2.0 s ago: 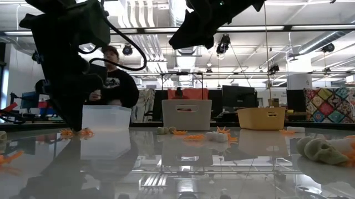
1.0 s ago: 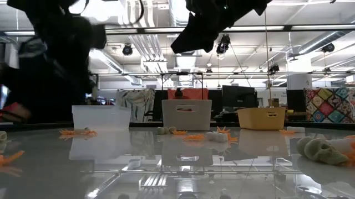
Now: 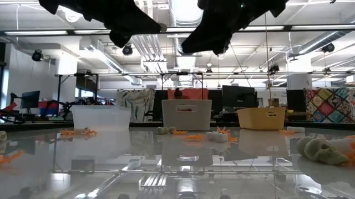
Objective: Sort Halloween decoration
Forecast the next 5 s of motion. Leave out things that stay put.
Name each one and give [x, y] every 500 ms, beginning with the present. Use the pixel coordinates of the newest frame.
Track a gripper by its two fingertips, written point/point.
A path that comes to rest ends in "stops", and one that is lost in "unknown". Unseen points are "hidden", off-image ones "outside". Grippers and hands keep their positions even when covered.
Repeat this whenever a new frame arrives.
small beige skull: [161, 28] [166, 36] [171, 25] [172, 25] [172, 24] [172, 24] [172, 24] [174, 46] [184, 132] stops
robot's left gripper: [158, 29]/[158, 29] [163, 38]/[163, 38] [168, 26]/[168, 26] [168, 25]/[168, 25] [169, 23]/[169, 23] [169, 23]/[169, 23] [169, 23]/[169, 23] [169, 22]/[169, 22] [162, 40]/[162, 40] [152, 56]/[152, 56] [150, 56]/[150, 56]
robot's right gripper: [184, 46]/[184, 50] [173, 25]/[174, 36] [171, 21]/[172, 32] [170, 17]/[170, 26] [169, 18]/[169, 22] [169, 19]/[169, 20] [169, 20]/[169, 20] [170, 21]/[170, 21] [177, 37]/[177, 37] [192, 72]/[192, 72] [192, 120]/[192, 120]

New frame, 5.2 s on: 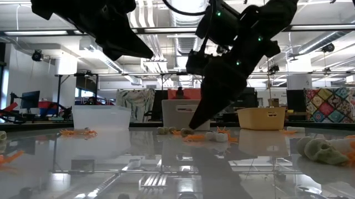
small beige skull: [187, 133] [186, 133] [186, 131] [222, 116] [251, 104] hidden hidden hidden hidden hidden hidden
robot's left gripper: [150, 55]/[150, 55] [151, 54]/[151, 54] [151, 54]/[151, 54] [147, 29]/[147, 29] [146, 32]/[146, 32] [130, 57]/[130, 57] [54, 89]/[54, 89] [35, 88]/[35, 88] [70, 88]/[69, 88] [69, 110]/[65, 115] [67, 126]/[65, 131]
robot's right gripper: [191, 127]/[192, 127] [185, 138]/[186, 137] [187, 129]/[187, 128] [245, 96]/[245, 96] [249, 103]/[252, 103] [238, 93]/[245, 93] [226, 79]/[232, 81] [224, 77]/[229, 78] [219, 69]/[223, 71] [218, 71]/[222, 74] [218, 74]/[222, 76]

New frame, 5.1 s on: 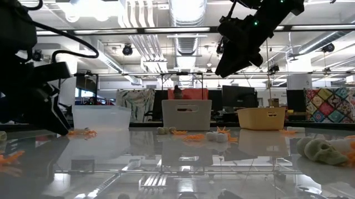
orange toy spider: [68, 133] [70, 133] [70, 133] [70, 132] [71, 132] [73, 134] [73, 134] [73, 134] [76, 134] [77, 128] [86, 103]
robot's left gripper: [68, 128]/[66, 133] [68, 129]/[67, 133] [67, 131]/[67, 132] [67, 132]/[67, 132] [67, 127]/[67, 127] [72, 117]/[72, 117] [70, 120]/[70, 120] [74, 127]/[72, 130] [75, 134]/[75, 136] [74, 132]/[74, 132] [83, 103]/[83, 103]
robot's right gripper: [217, 74]/[221, 76] [216, 73]/[220, 75] [216, 73]/[220, 76] [241, 79]/[243, 87] [224, 68]/[224, 72] [226, 67]/[226, 70] [225, 68]/[224, 71] stops

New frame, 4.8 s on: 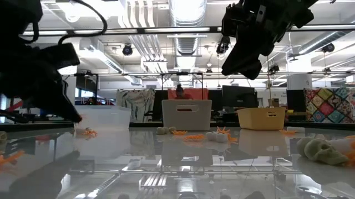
orange toy spider: [79, 119] [95, 80] [100, 98] hidden hidden hidden hidden hidden hidden hidden hidden
robot's left gripper: [78, 120]/[78, 120] [97, 76]/[97, 76] [101, 97]/[101, 97] [99, 98]/[103, 97] [118, 67]/[120, 62] [126, 48]/[127, 43] [126, 48]/[127, 43] [126, 47]/[127, 42] [127, 49]/[128, 44] [129, 54]/[130, 49] [129, 52]/[130, 48]
robot's right gripper: [224, 69]/[223, 72] [219, 64]/[219, 67] [219, 64]/[218, 67] [216, 62]/[216, 65] [216, 63]/[216, 66] [250, 84]/[251, 87] outside outside outside outside outside

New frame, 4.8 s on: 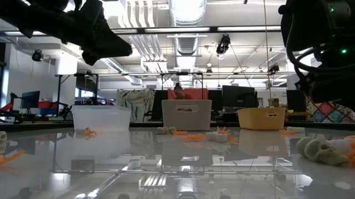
robot's left gripper: [129, 53]/[130, 49] [129, 52]/[130, 48] [131, 45]/[132, 40] [131, 42]/[133, 37] [131, 42]/[133, 37] [131, 42]/[133, 37] [131, 43]/[133, 37] [127, 57]/[128, 51] [109, 91]/[111, 86] [76, 102]/[78, 98] [26, 106]/[28, 104]
robot's right gripper: outside outside [305, 98]/[307, 98] [202, 44]/[202, 44] [183, 80]/[184, 80] [174, 91]/[175, 91] [171, 90]/[176, 91] [170, 82]/[175, 84] [172, 59]/[176, 63] stops

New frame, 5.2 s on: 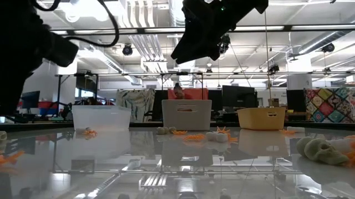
robot's left gripper: [5, 114]/[6, 113] [0, 125]/[2, 126] outside outside outside [79, 93]/[79, 92] [159, 7]/outside outside outside outside outside
robot's right gripper: [174, 57]/[177, 61] [174, 57]/[177, 61] [174, 57]/[177, 61] [174, 57]/[177, 61] [175, 58]/[179, 62] [198, 38]/[199, 43] [200, 11]/[198, 15] outside outside outside outside

